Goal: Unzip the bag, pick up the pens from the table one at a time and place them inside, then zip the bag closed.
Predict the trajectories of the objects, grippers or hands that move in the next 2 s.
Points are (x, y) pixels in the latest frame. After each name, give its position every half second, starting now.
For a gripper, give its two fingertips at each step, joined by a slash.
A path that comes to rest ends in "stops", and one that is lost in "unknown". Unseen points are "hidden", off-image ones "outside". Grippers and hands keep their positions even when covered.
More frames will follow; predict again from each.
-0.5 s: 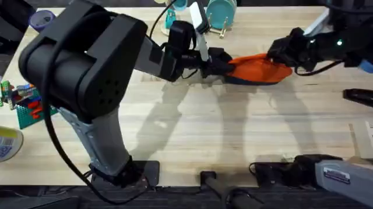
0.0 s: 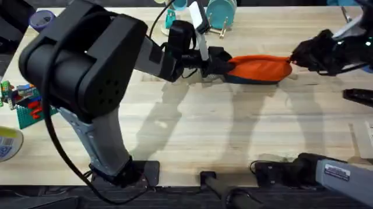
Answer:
robot's right gripper: (295, 59)/(295, 59) (306, 70)/(306, 70) (302, 78)/(302, 79) (315, 51)/(333, 74) (311, 52)/(331, 73)

